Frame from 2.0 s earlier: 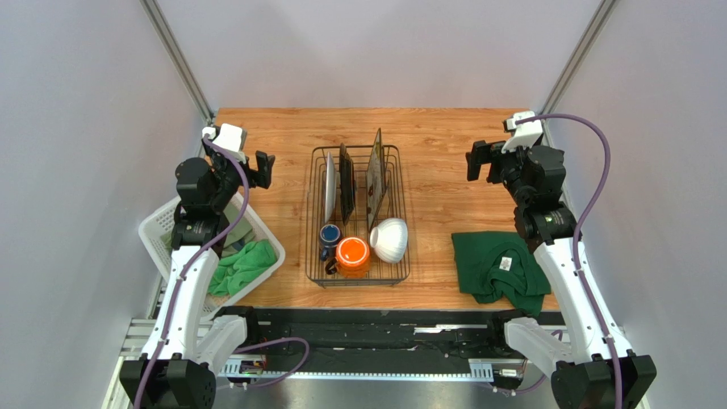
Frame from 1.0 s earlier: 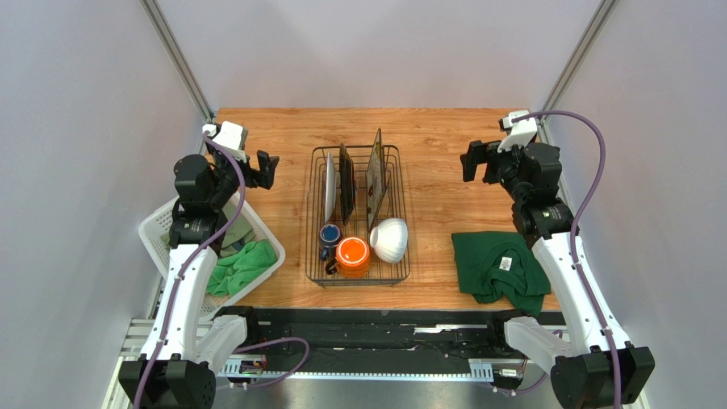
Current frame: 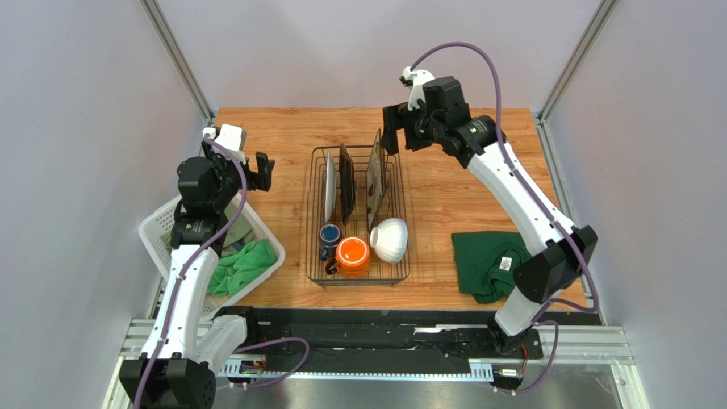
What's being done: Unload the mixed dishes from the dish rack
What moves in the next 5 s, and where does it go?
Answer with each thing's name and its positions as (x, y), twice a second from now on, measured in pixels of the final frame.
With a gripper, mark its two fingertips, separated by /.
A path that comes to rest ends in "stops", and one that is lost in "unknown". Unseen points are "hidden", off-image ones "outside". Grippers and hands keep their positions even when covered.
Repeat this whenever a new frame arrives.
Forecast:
dark-rimmed round plate: (346, 183) (346, 183) (346, 183) (346, 183) (346, 183) (343, 186) (335, 194) stops
white round plate: (329, 187) (329, 187) (329, 187) (329, 187) (329, 187) (325, 191) (314, 200) stops
blue mug: (329, 239) (329, 239) (329, 239) (329, 239) (329, 239) (333, 240) (340, 245) stops
orange mug: (352, 258) (352, 258) (352, 258) (352, 258) (352, 258) (357, 259) (368, 261) (368, 261) (369, 261) stops
white bowl: (389, 240) (389, 240) (389, 240) (389, 240) (389, 240) (393, 239) (403, 239) stops
robot's right gripper: (382, 143)/(411, 135) (368, 157)/(396, 149) (368, 165)/(387, 158) (374, 165)/(386, 161) (375, 165)/(387, 161) (375, 163)/(383, 160) (379, 160)/(380, 160) (379, 159)/(380, 158) (379, 155)/(380, 154) (379, 151)/(380, 150) (380, 143)/(380, 142)

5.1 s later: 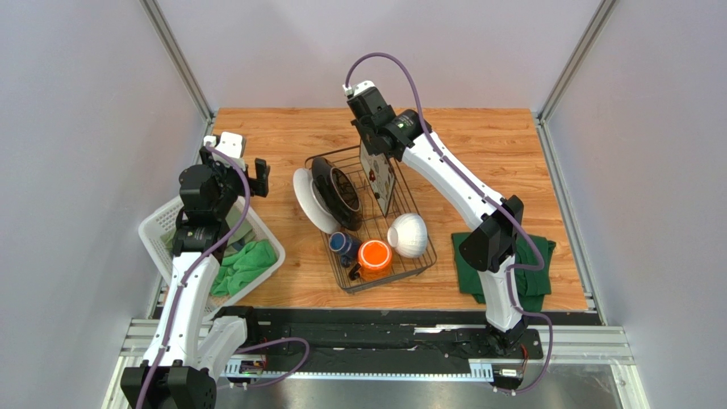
square floral plate: (377, 170) (382, 164) (396, 148) (432, 125) (460, 120) (470, 130) (470, 136) (471, 138) (471, 139) (472, 142) (471, 146)
robot's left gripper: (235, 158)/(268, 166) (235, 158)/(268, 166) (235, 158)/(268, 166) (241, 159)/(273, 168) (253, 162)/(283, 175) (259, 166)/(288, 181) stops
robot's right gripper: (380, 142)/(380, 142) (383, 136)/(384, 136) (395, 124)/(396, 124) (438, 99)/(439, 99) (491, 103)/(491, 103) (492, 113)/(492, 113) (485, 124)/(485, 125) (488, 125)/(489, 125) (487, 126)/(488, 127) (486, 132)/(490, 135) (489, 136)/(496, 140)

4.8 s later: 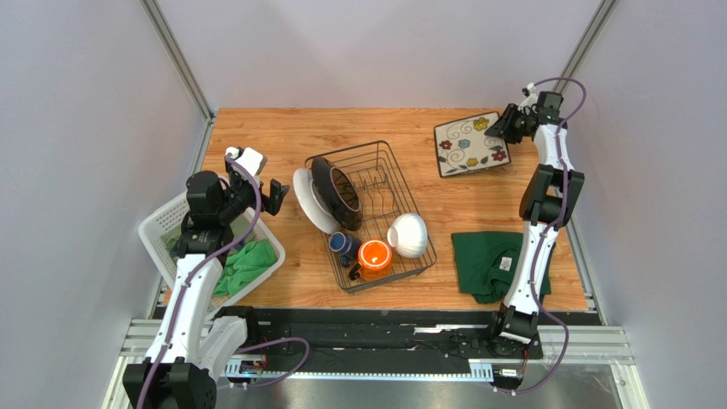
robot's left gripper: (261, 170)/(288, 186) (261, 170)/(288, 187) (261, 170)/(288, 187) (259, 170)/(287, 186) (251, 169)/(281, 183) (242, 169)/(274, 180) (235, 168)/(268, 177) (230, 166)/(263, 173) (220, 163)/(255, 168) stops
robot's right gripper: (487, 133)/(493, 136) (489, 140)/(498, 144) (486, 140)/(498, 144) (489, 141)/(507, 147) (488, 123)/(512, 125) (439, 109)/(467, 103) (382, 144)/(407, 129) (346, 196)/(366, 176) (330, 222)/(347, 201) (326, 223)/(343, 204) (332, 209)/(348, 191)

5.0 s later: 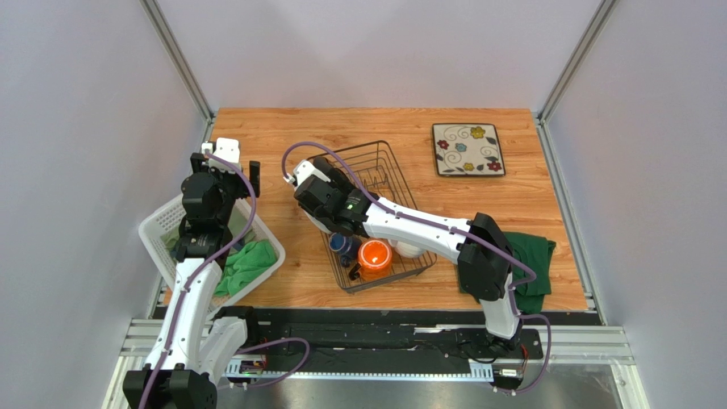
dark-rimmed round plate: (336, 193) (336, 193) (340, 192) (347, 189) stops
robot's right gripper: (332, 208)/(349, 191) (333, 205)/(350, 188) (338, 196)/(355, 181) (347, 186)/(364, 173) (349, 186)/(365, 176) (350, 186)/(362, 179) (348, 188)/(360, 182) (350, 188)/(358, 184) (351, 187)/(358, 183) (350, 182)/(356, 180) (351, 174)/(355, 172)

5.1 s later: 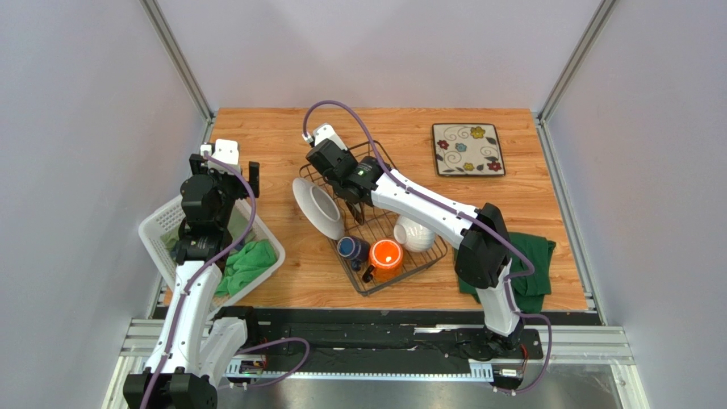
dark-rimmed round plate: (350, 184) (347, 182) (346, 180) (345, 178) (348, 173) (356, 161) (381, 139) (431, 117) (447, 133) (475, 130) (473, 137)
robot's left gripper: (217, 162)/(253, 166) (217, 162)/(253, 166) (217, 162)/(253, 166) (215, 162)/(251, 166) (215, 162)/(251, 166) (215, 162)/(251, 166) (217, 162)/(253, 166) (255, 172)/(284, 180) (286, 195)/(305, 190) (295, 197)/(307, 186) (305, 195)/(313, 184)
robot's right gripper: (351, 173)/(355, 171) (351, 171)/(354, 168) (347, 168)/(349, 166) (345, 160)/(348, 158) (345, 158)/(348, 156) (348, 147)/(350, 145) (378, 119)/(381, 118) (442, 97)/(445, 96) (458, 114)/(461, 113) (489, 112)/(492, 112) (489, 124)/(492, 124)

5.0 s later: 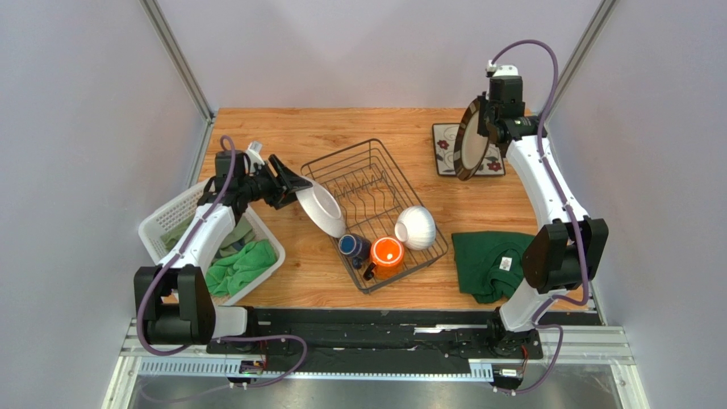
robot's right gripper: (488, 124)/(490, 124) (494, 120)/(496, 121) (492, 131)/(494, 132) (490, 125)/(492, 126) (497, 128)/(498, 129) (495, 132)/(496, 134) (492, 133)/(494, 135) (490, 139)/(493, 143) (487, 140)/(493, 145) stops

